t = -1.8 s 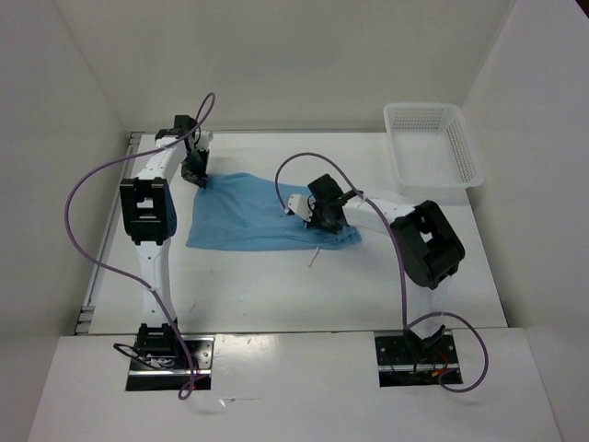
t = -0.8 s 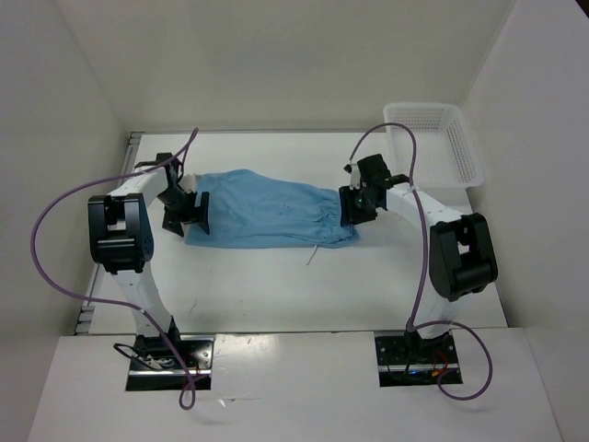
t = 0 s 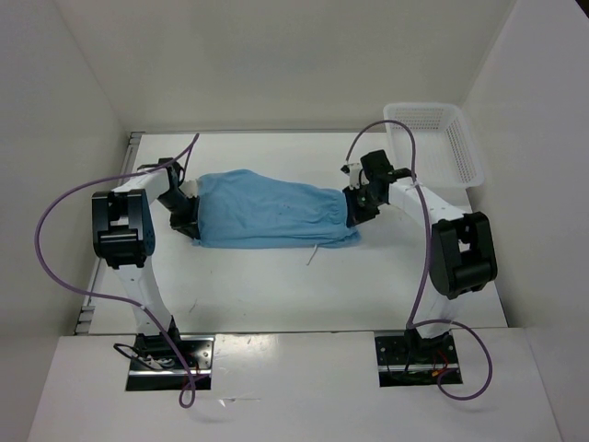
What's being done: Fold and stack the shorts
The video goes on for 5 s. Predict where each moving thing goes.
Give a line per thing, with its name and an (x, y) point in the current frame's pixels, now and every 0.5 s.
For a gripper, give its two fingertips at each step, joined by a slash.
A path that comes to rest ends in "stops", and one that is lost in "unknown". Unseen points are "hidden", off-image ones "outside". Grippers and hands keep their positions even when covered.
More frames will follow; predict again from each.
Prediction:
blue shorts: (265, 214) (266, 216) (266, 216) (265, 214) (266, 210) (268, 209) (296, 206) (331, 206) (322, 210) (317, 213) (311, 216)
robot's left gripper: (199, 239)/(199, 239) (198, 238)/(198, 238) (198, 239)/(198, 239) (199, 240)/(199, 240) (181, 227)/(199, 225) (249, 198)/(265, 203) (286, 202)/(302, 209) (328, 214)/(340, 221) (265, 198)/(281, 202) (276, 207)/(286, 209) (276, 207)/(286, 209)
robot's right gripper: (349, 225)/(349, 225) (350, 244)/(368, 239) (347, 243)/(357, 241) (349, 242)/(349, 242) (352, 226)/(352, 226) (354, 219)/(354, 219) (365, 197)/(365, 197) (371, 163)/(371, 163) (369, 188)/(369, 188) (327, 201)/(327, 201) (297, 208)/(303, 193)

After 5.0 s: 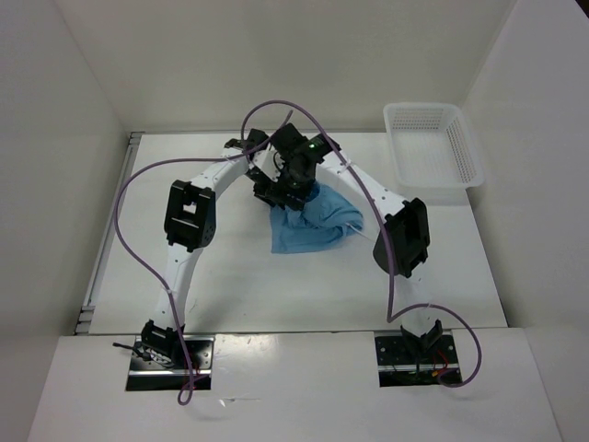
blue shorts: (311, 216) (308, 214) (310, 212) (310, 212) (310, 212) (307, 214) (297, 215) (294, 215) stops
robot's left gripper: (276, 207)/(286, 209) (257, 199)/(271, 202) (268, 165)/(288, 173) (300, 191)/(319, 204) (297, 212)/(307, 218) (296, 209)/(296, 209) (260, 227)/(263, 228) (253, 231)/(262, 232) (256, 234)/(257, 234) stops
robot's right gripper: (294, 210)/(301, 190) (290, 200)/(292, 197) (335, 184)/(341, 181) (347, 217)/(360, 212) (346, 218)/(360, 213) (341, 229)/(357, 224) (339, 231)/(356, 225) (332, 202)/(350, 197) (324, 186)/(335, 182) (301, 191)/(313, 180) (309, 194)/(310, 194)

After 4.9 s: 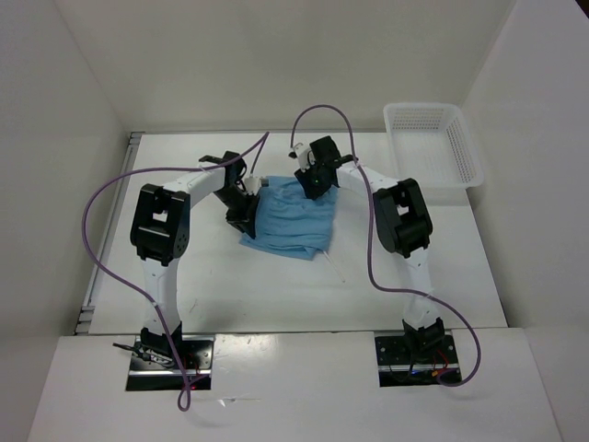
blue shorts: (292, 216) (289, 211) (287, 209) (286, 209) (285, 209) (285, 208) (282, 201) stops
robot's left gripper: (254, 237)/(254, 237) (252, 240)/(252, 240) (247, 240)/(256, 241) (236, 202)/(256, 203) (249, 195)/(270, 199) (257, 196)/(264, 197) (257, 183)/(258, 184) (244, 183)/(258, 184) (233, 166)/(254, 169) (146, 157)/(174, 155) (108, 175)/(139, 168)
robot's right gripper: (307, 197)/(312, 192) (309, 184)/(309, 184) (301, 176)/(318, 167) (310, 184)/(323, 175) (314, 229)/(326, 222) (314, 240)/(327, 235) (318, 233)/(318, 233) (316, 233)/(320, 231) (318, 213)/(335, 194) (367, 182)/(381, 172) (340, 244)/(341, 243)

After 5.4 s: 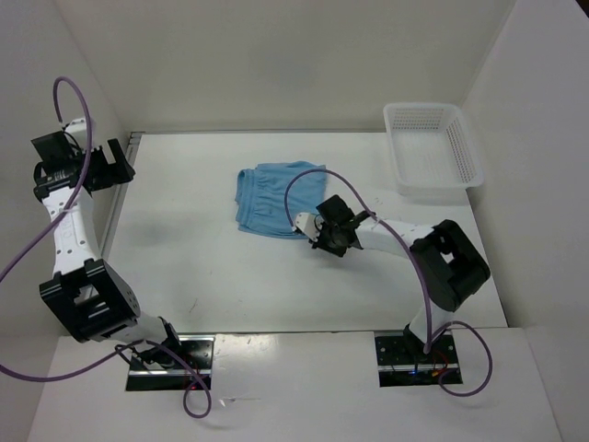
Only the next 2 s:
robot's right gripper: (330, 250)/(330, 250) (293, 236)/(293, 236) (299, 177)/(302, 174) (423, 132)/(446, 126) (431, 147)/(459, 141)

